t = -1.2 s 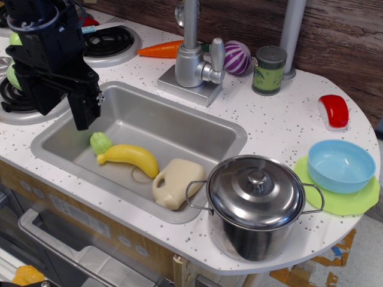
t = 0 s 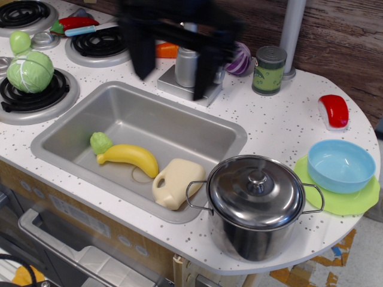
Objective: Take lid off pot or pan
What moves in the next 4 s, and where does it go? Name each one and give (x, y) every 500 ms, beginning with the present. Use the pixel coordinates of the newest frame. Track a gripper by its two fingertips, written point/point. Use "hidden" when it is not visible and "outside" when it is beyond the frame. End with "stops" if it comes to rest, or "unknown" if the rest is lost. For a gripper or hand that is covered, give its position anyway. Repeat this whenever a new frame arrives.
steel pot lid: (256, 191) (256, 191) (256, 191) (254, 191) (252, 191) (256, 186) (264, 159) (272, 132) (278, 123)
black robot gripper: (142, 79)/(197, 100) (181, 117)/(237, 133) (220, 155)/(276, 167) (236, 175)/(286, 185) (237, 182)/(275, 192) (246, 179)/(270, 184) (254, 152)/(276, 157) (262, 125)/(281, 130) (269, 115)/(285, 120)

